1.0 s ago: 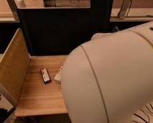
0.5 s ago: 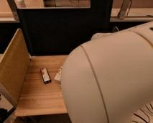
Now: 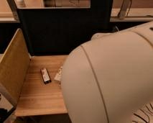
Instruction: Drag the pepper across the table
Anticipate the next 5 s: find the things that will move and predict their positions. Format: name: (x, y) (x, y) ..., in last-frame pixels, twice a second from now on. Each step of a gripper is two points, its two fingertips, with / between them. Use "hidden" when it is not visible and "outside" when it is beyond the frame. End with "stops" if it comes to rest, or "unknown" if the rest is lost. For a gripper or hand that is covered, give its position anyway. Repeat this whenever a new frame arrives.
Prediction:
white robot gripper: (102, 68)/(112, 66) (102, 68)/(112, 66) (102, 68)/(112, 66) (90, 70)/(101, 69) (79, 73)/(90, 71) (79, 76)/(90, 75) (82, 79)/(93, 78) (83, 82)/(94, 81) (83, 85)/(92, 84) (82, 86)/(90, 85) (81, 85)/(89, 84)

